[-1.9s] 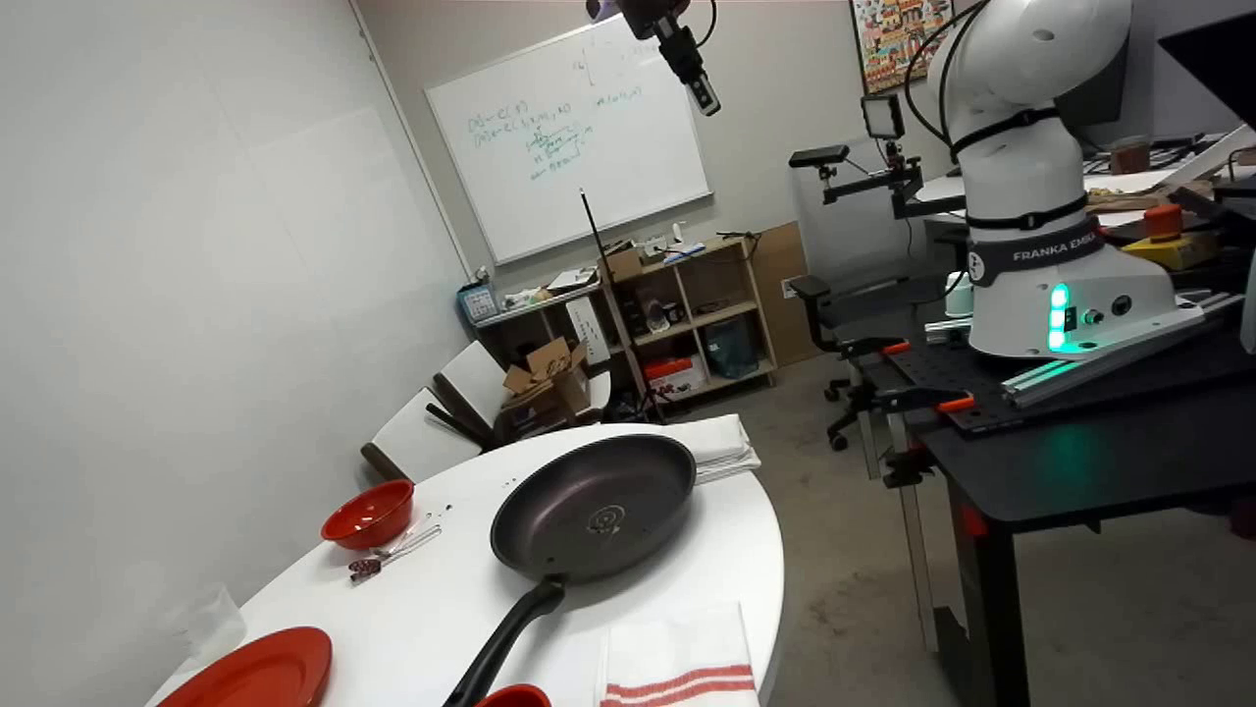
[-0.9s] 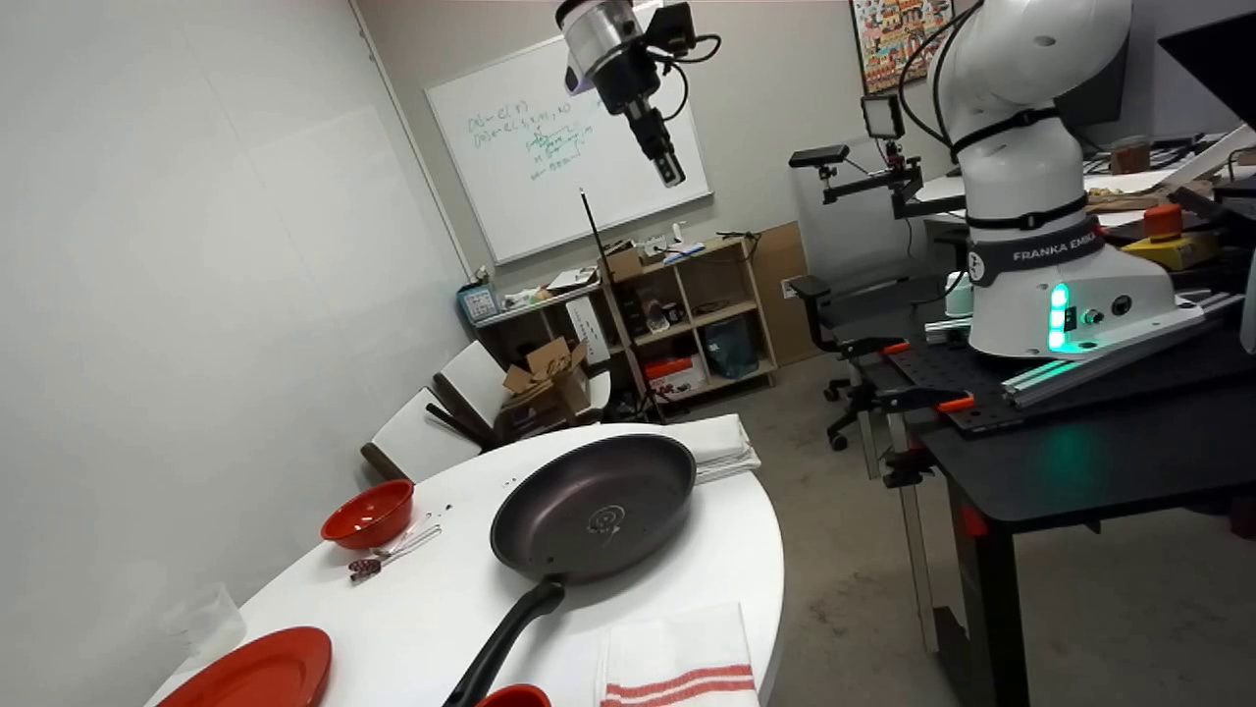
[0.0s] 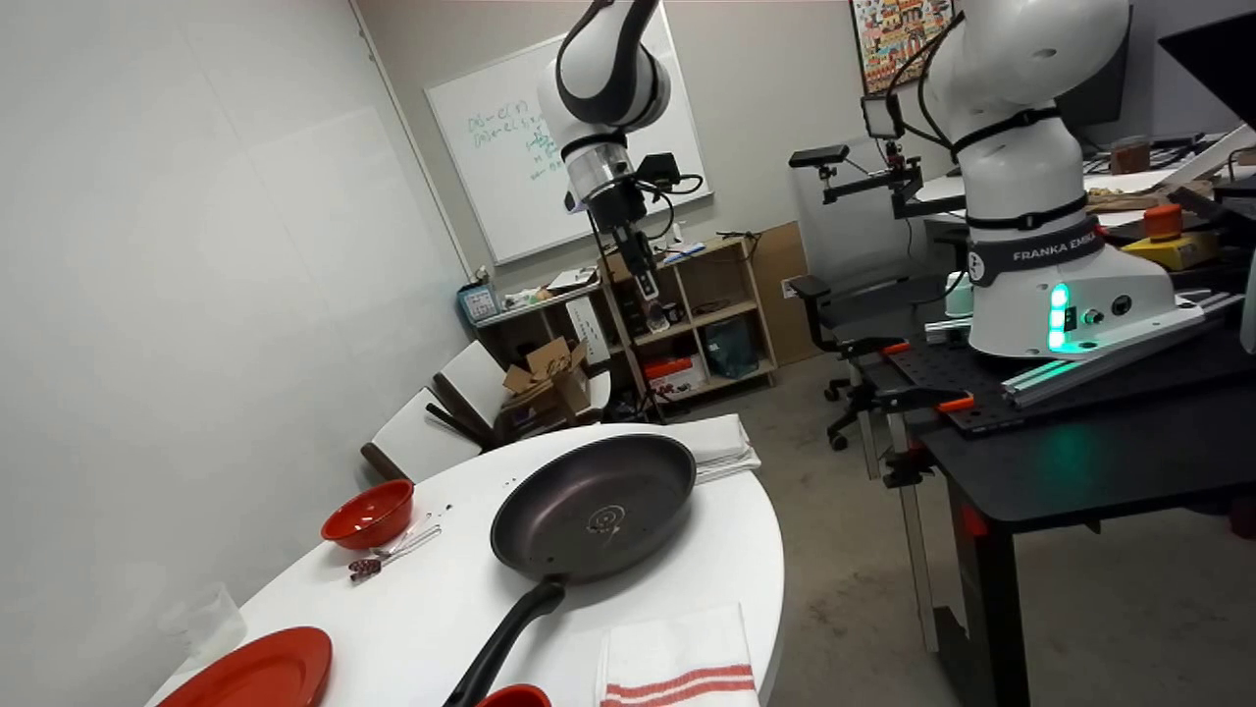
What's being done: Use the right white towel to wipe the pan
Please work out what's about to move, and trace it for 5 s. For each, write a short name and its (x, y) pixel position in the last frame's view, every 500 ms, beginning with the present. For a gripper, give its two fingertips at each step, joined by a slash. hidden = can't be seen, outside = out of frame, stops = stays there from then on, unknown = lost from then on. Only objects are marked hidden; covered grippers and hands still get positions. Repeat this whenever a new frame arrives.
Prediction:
gripper: (659, 295)/(653, 300) (661, 321)/(653, 320) (657, 334)/(649, 327) (657, 339)/(648, 330) (659, 341)/(650, 333) (666, 351)/(655, 342) (674, 367)/(661, 360) (683, 389)/(670, 384) (692, 401)/(680, 398) (699, 414)/(688, 412) (703, 419)/(693, 418)

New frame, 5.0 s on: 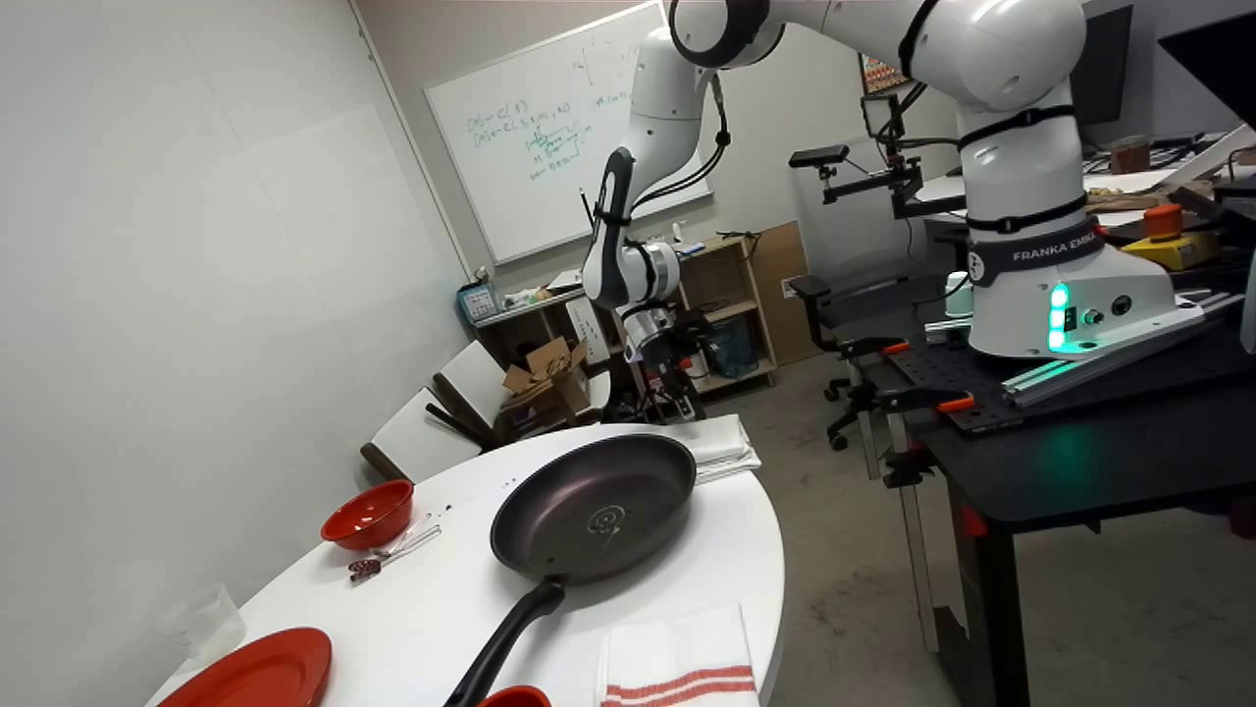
folded white towel with red stripes: (704, 448) (704, 448) (704, 445) (700, 438) (684, 418) (648, 388) (612, 359) (595, 366) (591, 382) (597, 409) (610, 451)
gripper: (703, 419)/(693, 418) (704, 422)/(695, 421) (703, 424)/(700, 424) (699, 421)/(698, 421) (679, 385)/(679, 385) (655, 346)/(655, 346) (616, 312)/(616, 312) (595, 313)/(595, 313) (591, 321)/(591, 320) (590, 340)/(591, 338) (611, 402)/(611, 400)

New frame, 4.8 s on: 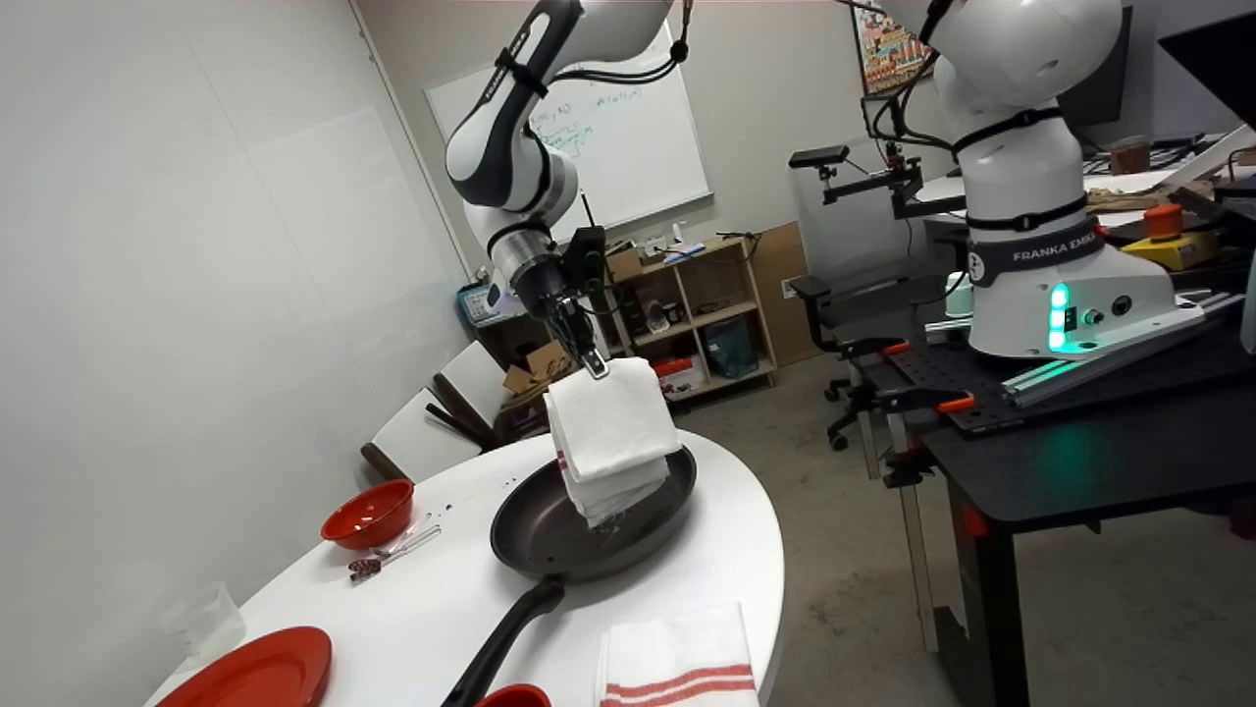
folded white towel with red stripes: (612, 438) (607, 471) (593, 480) (592, 488) (609, 492) (624, 492) stops
gripper: (605, 379)/(606, 378) (600, 418)/(600, 417) (573, 429)/(573, 430) (582, 447)/(582, 448) (613, 466)/(613, 467) (635, 462)/(635, 463) (635, 458)/(636, 459) (636, 457)/(636, 458) (636, 457)/(636, 458) (635, 461)/(636, 462) (626, 485)/(627, 486)

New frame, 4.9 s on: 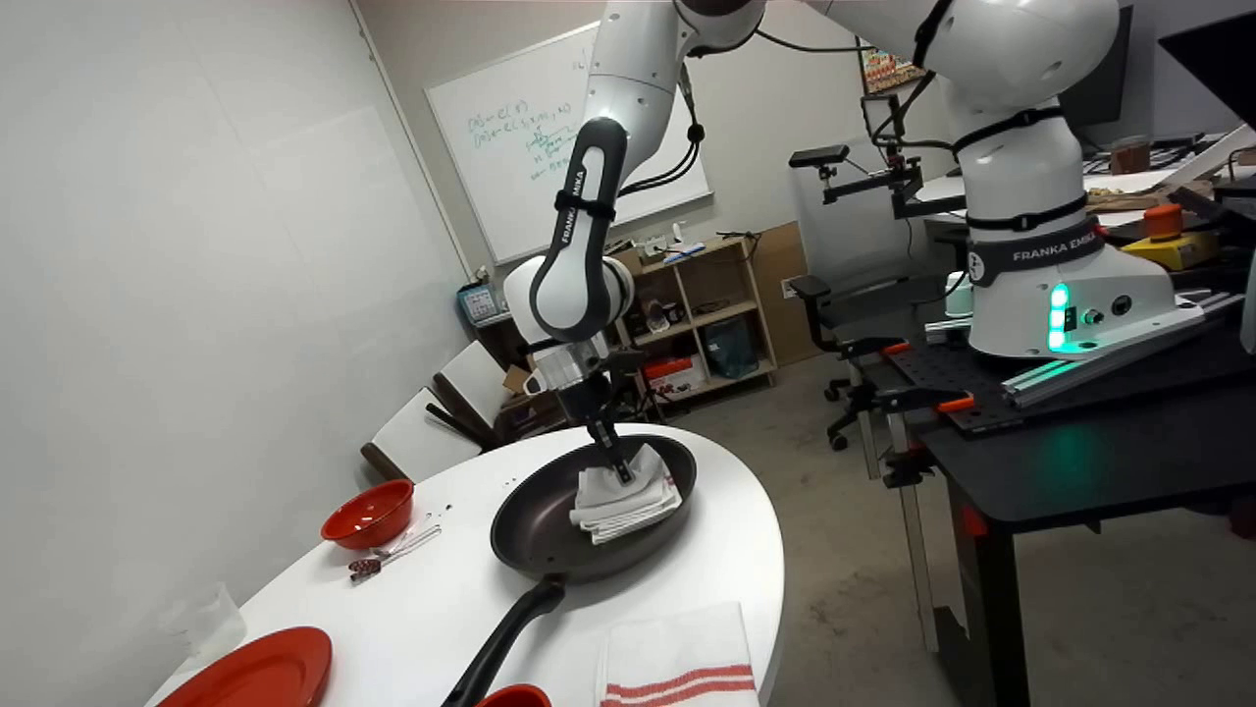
folded white towel with red stripes: (626, 497) (607, 506) (581, 503) (572, 515) (562, 528) (554, 539) (557, 517) (562, 521) (578, 532) (605, 521) (634, 487)
gripper: (628, 481)/(629, 482) (609, 504)/(609, 505) (586, 498)/(586, 499) (581, 488)/(581, 490) (565, 520)/(565, 521) (553, 553)/(553, 555) (559, 513)/(559, 514) (560, 517)/(560, 518) (576, 545)/(577, 546) (609, 522)/(610, 523) (637, 485)/(637, 486)

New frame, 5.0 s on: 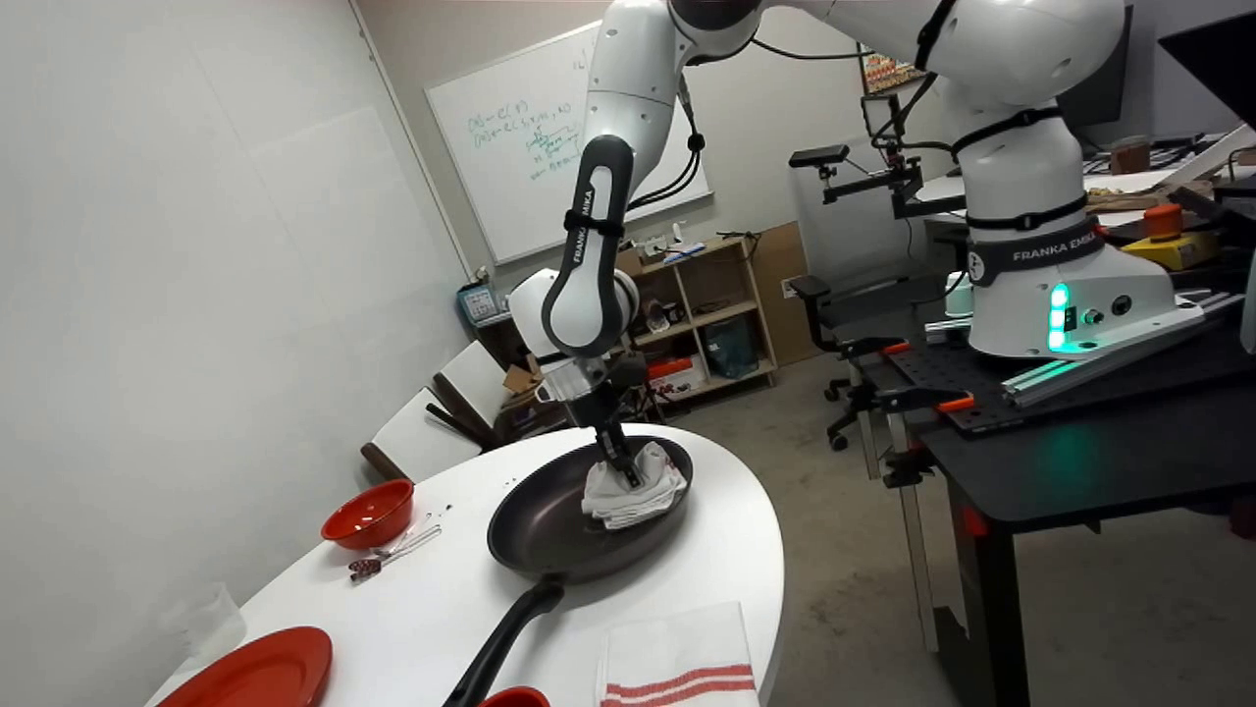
folded white towel with red stripes: (634, 487) (634, 476) (623, 488) (611, 502) (605, 503) (582, 500) (555, 464) (546, 427) (542, 402) stops
gripper: (637, 485)/(637, 486) (636, 474)/(636, 476) (617, 499)/(617, 501) (609, 501)/(609, 503) (604, 495)/(604, 496) (572, 473)/(572, 475) (551, 418)/(551, 419) (549, 379)/(548, 380) (548, 356)/(547, 357) (536, 342)/(534, 342) (530, 362)/(528, 362)

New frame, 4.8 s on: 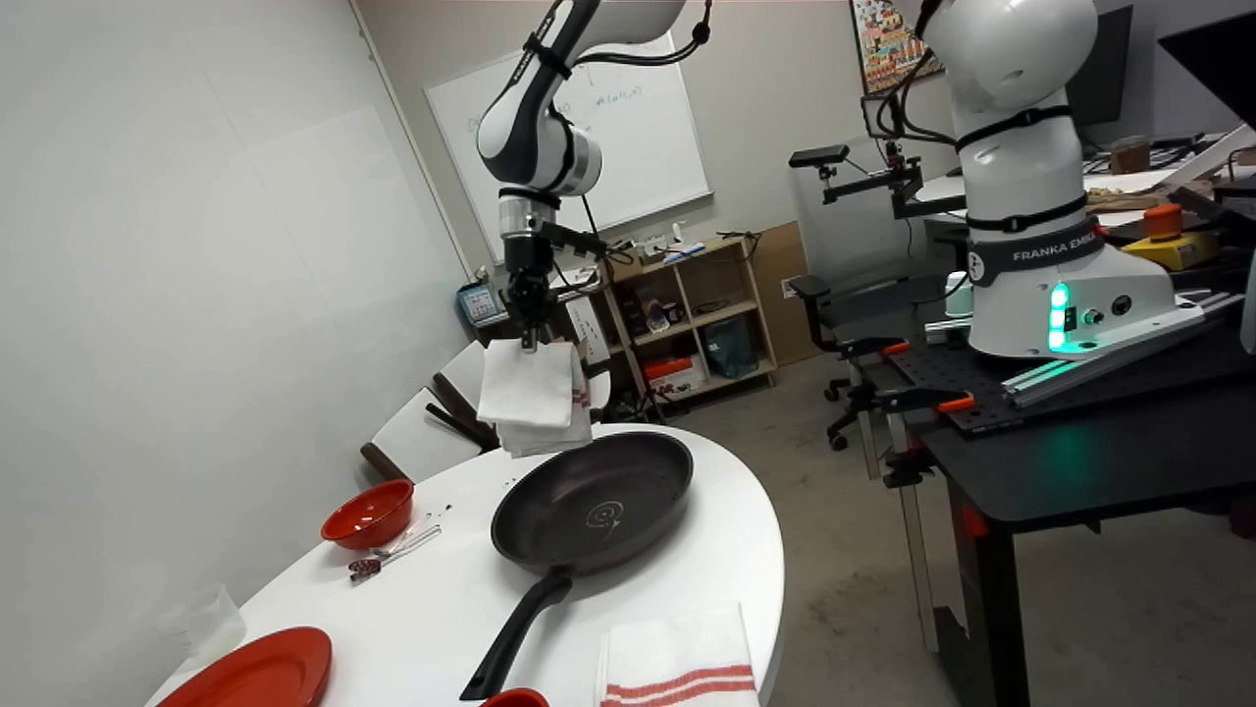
folded white towel with red stripes: (534, 397) (531, 405) (528, 412) (531, 411) (526, 405) (520, 413) (526, 420) (538, 425) (549, 430) (566, 434) (574, 437)
gripper: (533, 353)/(531, 353) (525, 369)/(523, 370) (525, 372)/(523, 372) (529, 370)/(527, 370) (521, 364)/(518, 364) (510, 375)/(508, 375) (509, 397)/(506, 397) (526, 395)/(523, 395) (548, 400)/(545, 400) (567, 405)/(565, 405) (579, 415)/(576, 416)

